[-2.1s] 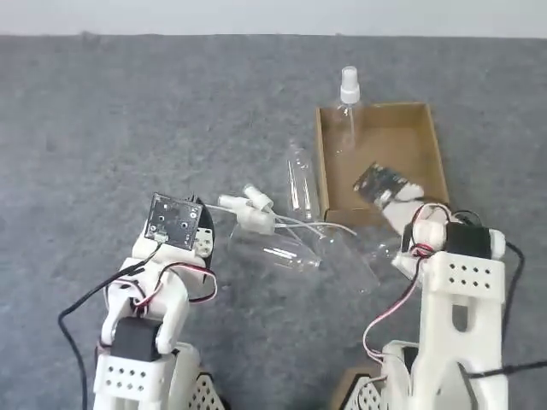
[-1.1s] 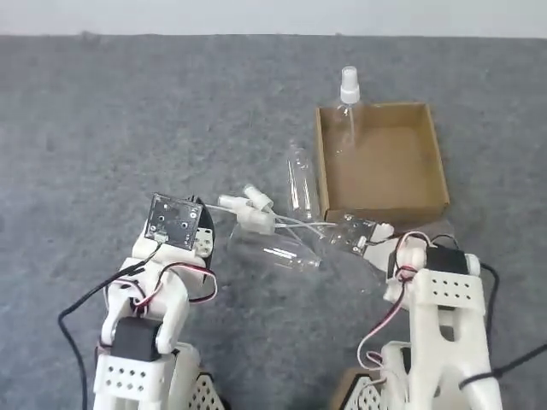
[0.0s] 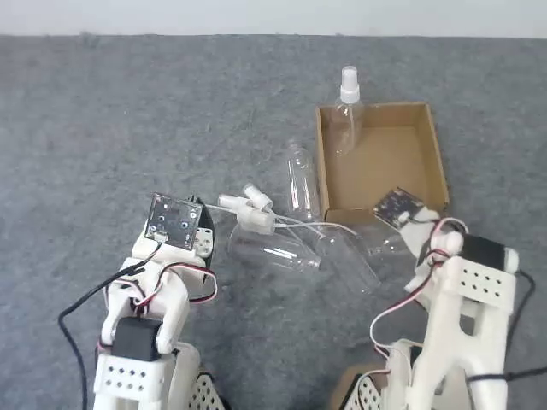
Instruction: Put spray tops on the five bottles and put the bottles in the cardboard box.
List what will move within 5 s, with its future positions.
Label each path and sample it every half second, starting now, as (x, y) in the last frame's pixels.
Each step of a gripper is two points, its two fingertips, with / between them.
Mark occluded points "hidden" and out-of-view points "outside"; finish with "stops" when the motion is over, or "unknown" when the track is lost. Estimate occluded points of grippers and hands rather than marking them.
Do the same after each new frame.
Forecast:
white spray top with tube: (252, 209) (252, 209) (252, 209) (252, 209) (252, 209) (252, 209) (252, 209) (252, 209) (252, 209) (252, 209) (241, 206)
left gripper: (191, 197)/(197, 197) (191, 197)/(197, 197) (191, 197)/(197, 197) (191, 197)/(197, 197) (191, 197)/(197, 197) (191, 198)/(197, 198) (191, 198)/(197, 198) (191, 202)/(198, 202) (202, 203)/(209, 205) (232, 204)/(241, 208) (230, 204)/(253, 214)
right gripper: (414, 259)/(431, 235) (391, 258)/(407, 231) (386, 260)/(403, 232) (395, 262)/(415, 235) (457, 267)/(480, 243) (463, 269)/(489, 245) (469, 272)/(497, 247) (471, 271)/(509, 248) (487, 246)/(530, 237) (483, 257)/(525, 242) (480, 263)/(520, 245)

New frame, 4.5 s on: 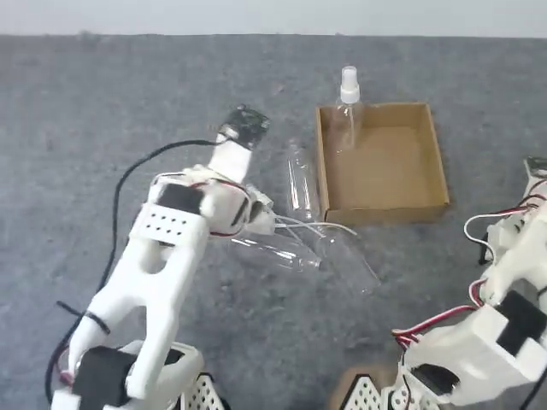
white spray top with tube: hidden hidden (203, 220) (203, 220) (203, 220) (201, 250) (200, 258) (193, 258) (185, 258) (178, 258) hidden
white spray top with tube: (252, 209) (241, 206) (229, 202) (224, 201) stops
left gripper: (232, 204)/(241, 208) (230, 204)/(253, 214) (203, 207)/(223, 218) (187, 210)/(205, 218) (188, 210)/(210, 218) (178, 225)/(198, 234) (185, 225)/(205, 238) (190, 227)/(209, 241) (194, 231)/(210, 244) (200, 233)/(215, 245) (215, 225)/(235, 236)

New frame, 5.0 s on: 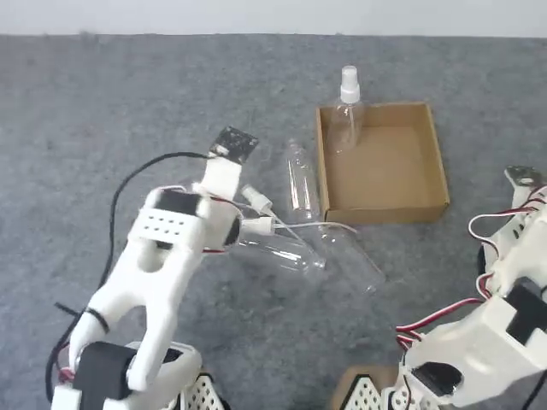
clear plastic bottle: (278, 251) (281, 253) (283, 255) (285, 255) (285, 255) (289, 257) (289, 257) (289, 257) (295, 261) stops
white spray top with tube: hidden hidden (210, 263) (210, 263) (210, 263) (214, 269) (226, 270) (228, 271) (220, 268) (208, 256) hidden
left gripper: (215, 225)/(235, 236) (218, 232)/(236, 242) (221, 238)/(238, 248) (222, 241)/(238, 250) (222, 241)/(238, 250) (216, 239)/(235, 249) (212, 233)/(231, 243) (216, 222)/(238, 232) (225, 238)/(248, 248) (219, 235)/(234, 243) (198, 211)/(210, 218)
right gripper: (481, 266)/(516, 245) (480, 266)/(513, 244) (478, 266)/(510, 242) (485, 268)/(516, 245) (484, 272)/(521, 248) (504, 270)/(540, 249) stops

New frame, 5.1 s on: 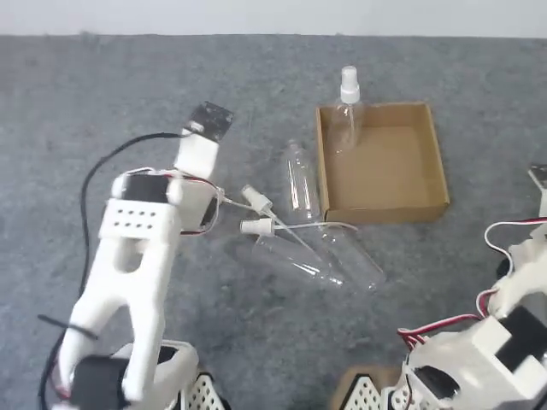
clear plastic bottle: hidden hidden hidden hidden hidden (260, 235) (242, 222) (237, 226) stops
white spray top with tube: hidden hidden hidden hidden hidden (156, 147) (156, 119) (168, 125) (175, 142) (185, 144) (171, 139)
left gripper: (193, 206)/(205, 212) (184, 204)/(197, 209) (175, 200)/(188, 205) (162, 176)/(180, 178) (149, 147)/(172, 145) (136, 118)/(164, 112) (126, 79)/(156, 69) (142, 81)/(168, 73) (154, 95)/(179, 90) (165, 101)/(188, 97) (147, 94)/(170, 89)
right gripper: (501, 272)/(538, 249) (502, 258)/(537, 240) (456, 242)/(492, 227) (393, 241)/(428, 223) (329, 243)/(361, 220) (264, 245)/(294, 217) (228, 235)/(258, 205) (221, 240)/(250, 208) stops

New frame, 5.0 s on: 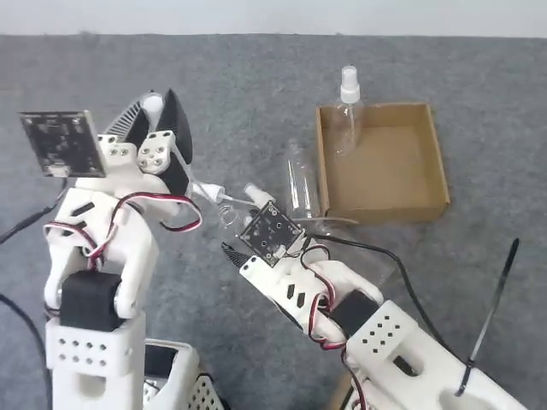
white spray top with tube: (171, 139) (180, 141) (189, 143) (191, 145) (184, 145) (185, 149) (213, 174) (214, 197) (220, 200) (224, 203) (228, 206)
left gripper: (147, 94)/(170, 89) (159, 95)/(182, 91) (170, 96)/(193, 93) (174, 99)/(197, 96) (164, 97)/(188, 94) (163, 105)/(187, 100) (193, 139)/(218, 134) (195, 163)/(221, 159) (196, 168)/(235, 165) (190, 162)/(228, 162) (185, 155)/(220, 158)
right gripper: (222, 243)/(250, 210) (222, 243)/(250, 210) (222, 243)/(250, 210) (222, 243)/(250, 210) (222, 243)/(250, 210) (222, 243)/(250, 210) (221, 243)/(249, 209) (217, 238)/(243, 202) (218, 236)/(246, 199) (216, 235)/(246, 201) (215, 234)/(245, 203)

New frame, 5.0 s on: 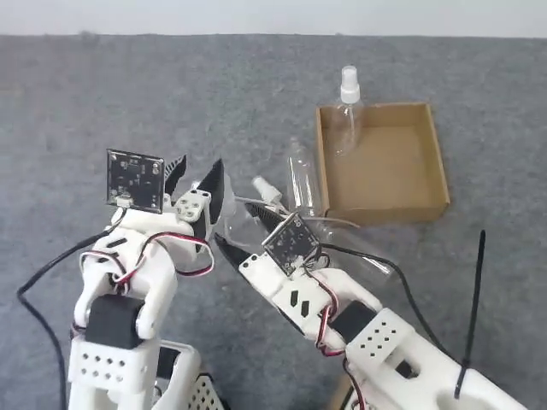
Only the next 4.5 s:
clear plastic bottle: (238, 225) (238, 225) (253, 211) (270, 185) (262, 155) (273, 167) (297, 183) (414, 130) (411, 113) (406, 105)
white spray top with tube: (228, 206) (228, 206) (244, 191) (262, 160) (257, 119) (269, 132) (292, 149) (422, 100) (417, 87) (413, 79)
left gripper: (185, 155)/(220, 158) (177, 157)/(213, 159) (174, 167)/(209, 168) (180, 183)/(218, 186) (207, 197)/(256, 211) (223, 196)/(277, 220) (223, 195)/(279, 216) (223, 195)/(268, 212) (223, 196)/(253, 204) (223, 196)/(253, 204)
right gripper: (215, 234)/(245, 203) (215, 235)/(245, 203) (230, 219)/(263, 191) (247, 188)/(285, 166) (239, 152)/(281, 135) (250, 167)/(294, 147) (270, 178)/(315, 162) (394, 121)/(436, 122) (395, 106)/(432, 108) (391, 98)/(426, 101)

